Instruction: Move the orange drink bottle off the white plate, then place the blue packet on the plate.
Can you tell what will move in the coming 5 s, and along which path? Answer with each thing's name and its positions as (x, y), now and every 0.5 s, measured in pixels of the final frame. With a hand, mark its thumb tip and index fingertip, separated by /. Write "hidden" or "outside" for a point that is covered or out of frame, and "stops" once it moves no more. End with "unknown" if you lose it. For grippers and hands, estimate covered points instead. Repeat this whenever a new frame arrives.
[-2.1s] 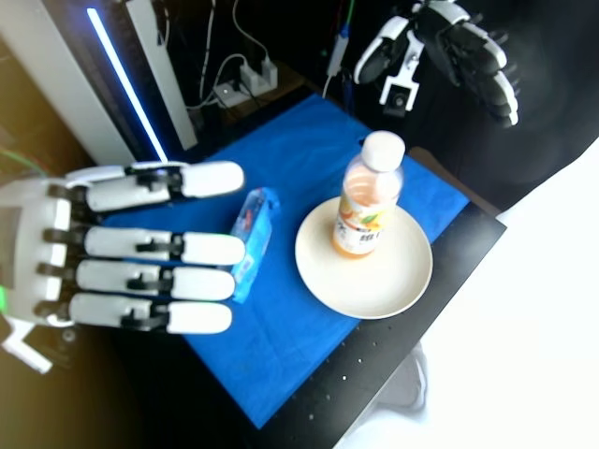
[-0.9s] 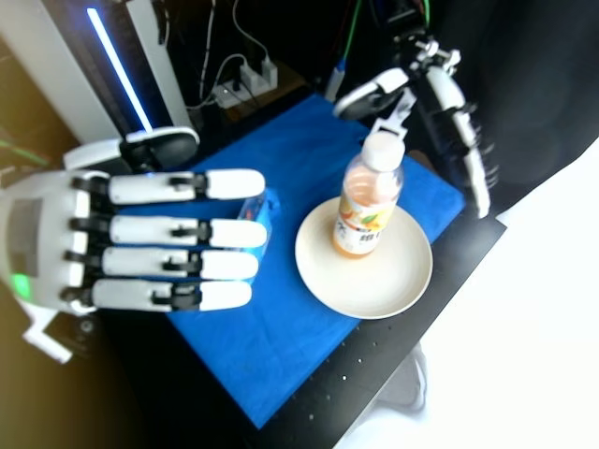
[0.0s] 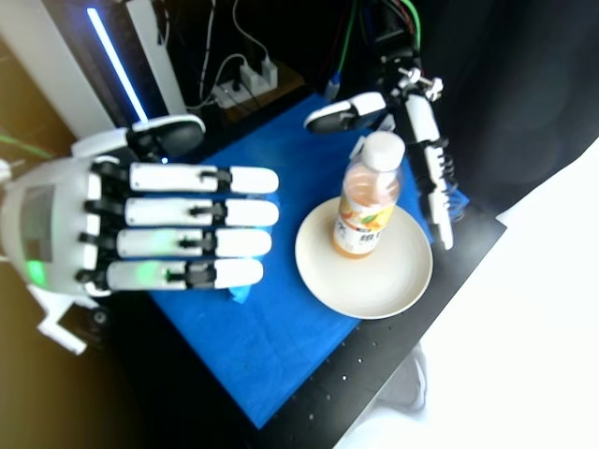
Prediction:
orange drink bottle: (368, 197) (368, 197) (372, 176) (376, 155) (363, 105) (337, 96) (338, 105) (336, 109) (336, 112) stops
left robot hand: (204, 129)/(278, 181) (206, 129)/(275, 168) (207, 131)/(276, 168) (209, 133)/(276, 168) (208, 129)/(275, 169) (211, 126)/(278, 167) (211, 127)/(278, 166) (211, 126)/(278, 166) (212, 127)/(278, 166) (212, 127)/(278, 165) (212, 125)/(275, 149)
right robot hand: (306, 125)/(448, 248) (308, 154)/(445, 264) (315, 150)/(413, 228) (323, 145)/(382, 192) (309, 104)/(348, 129) (291, 94)/(317, 119) (294, 101)/(321, 127) (294, 105)/(322, 130) (295, 108)/(323, 132) (291, 105)/(340, 146) (283, 77)/(362, 140)

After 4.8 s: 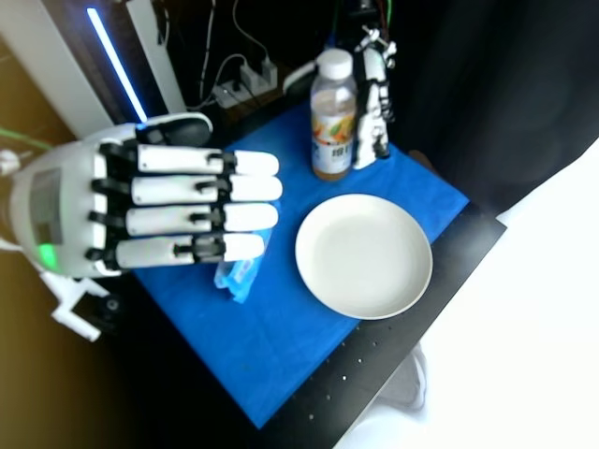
blue packet: (249, 243) (249, 243) (249, 243) (249, 243) (249, 243) (249, 243) (249, 243) (249, 243) (251, 237) (259, 217) (295, 188)
left robot hand: (212, 126)/(278, 164) (214, 122)/(269, 115) (212, 137)/(308, 132) (213, 165)/(325, 167) (208, 184)/(307, 207) (205, 204)/(285, 240) (215, 223)/(285, 249) (226, 232)/(279, 249) (232, 228)/(275, 242) (236, 207)/(281, 222) (273, 177)/(325, 189)
right robot hand: (285, 90)/(360, 153) (279, 48)/(366, 110) (300, 52)/(410, 137) (307, 47)/(428, 128) (313, 32)/(440, 106) (312, 23)/(441, 96) (309, 20)/(436, 97) (308, 18)/(438, 94) (308, 21)/(438, 96) (313, 23)/(439, 97) (314, 23)/(443, 93)

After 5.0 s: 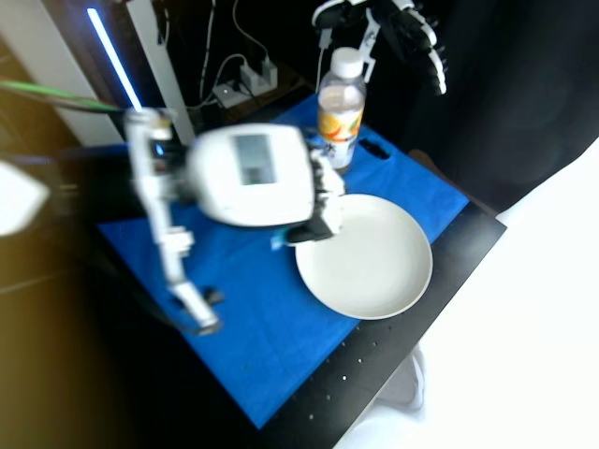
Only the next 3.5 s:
blue packet: (299, 185) (343, 210) (347, 216) (351, 221) (351, 226) (346, 233) (343, 239) (343, 239)
left robot hand: (277, 174)/(329, 186) (324, 199)/(371, 208) (327, 205)/(374, 212) (330, 211)/(378, 217) (331, 216)/(385, 221) (327, 219)/(398, 223) (319, 211)/(428, 194) (290, 164)/(399, 133)
right robot hand: (314, 23)/(444, 93) (323, 24)/(444, 94) (319, 25)/(443, 93) (315, 26)/(441, 92) (313, 26)/(441, 91) (315, 27)/(440, 91) (319, 26)/(442, 90) (323, 13)/(447, 83)

